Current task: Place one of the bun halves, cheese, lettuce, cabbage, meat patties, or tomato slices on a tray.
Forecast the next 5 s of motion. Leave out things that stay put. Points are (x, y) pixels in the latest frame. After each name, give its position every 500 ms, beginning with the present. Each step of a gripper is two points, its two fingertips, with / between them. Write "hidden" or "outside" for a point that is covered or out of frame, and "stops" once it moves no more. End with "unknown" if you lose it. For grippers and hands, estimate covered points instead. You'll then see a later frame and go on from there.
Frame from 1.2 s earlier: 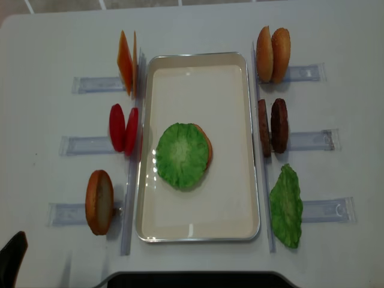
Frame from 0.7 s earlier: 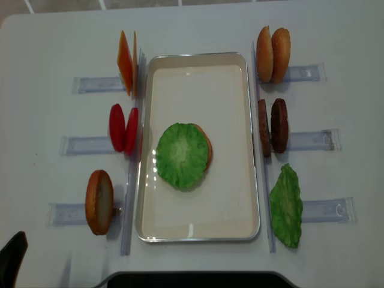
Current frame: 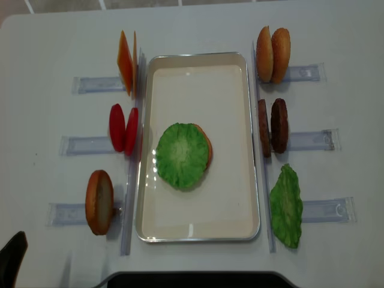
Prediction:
red tomato slice: (131, 131) (131, 131) (131, 131) (131, 131) (131, 131) (131, 131) (131, 131) (133, 120) (147, 109) (179, 130) (188, 134)
black robot gripper: (0, 234)/(23, 232) (0, 224)/(9, 220) (21, 150)/(51, 146) (52, 88)/(84, 86) (91, 88)/(123, 85) (121, 106)/(151, 102) (128, 123)/(149, 123) (130, 116)/(140, 116) (144, 104)/(149, 102) (173, 126)/(178, 120) (181, 131)/(185, 123)

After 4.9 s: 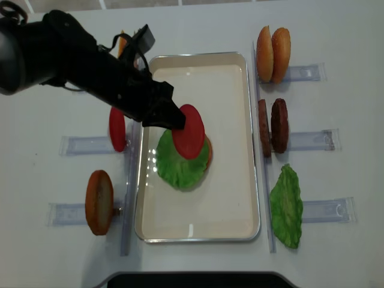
red tomato slice: (188, 131) (188, 141) (186, 141) (186, 144) (187, 149) (182, 152) stops
black robot gripper: (181, 128)/(185, 121) (181, 138)/(185, 130) (179, 138)/(183, 129) (179, 140)/(183, 132) (180, 145)/(184, 138) (169, 148)/(176, 141) (115, 76)/(136, 77) (37, 63)/(60, 60) (4, 147)/(27, 142) (0, 218)/(23, 212) (0, 228)/(18, 223)

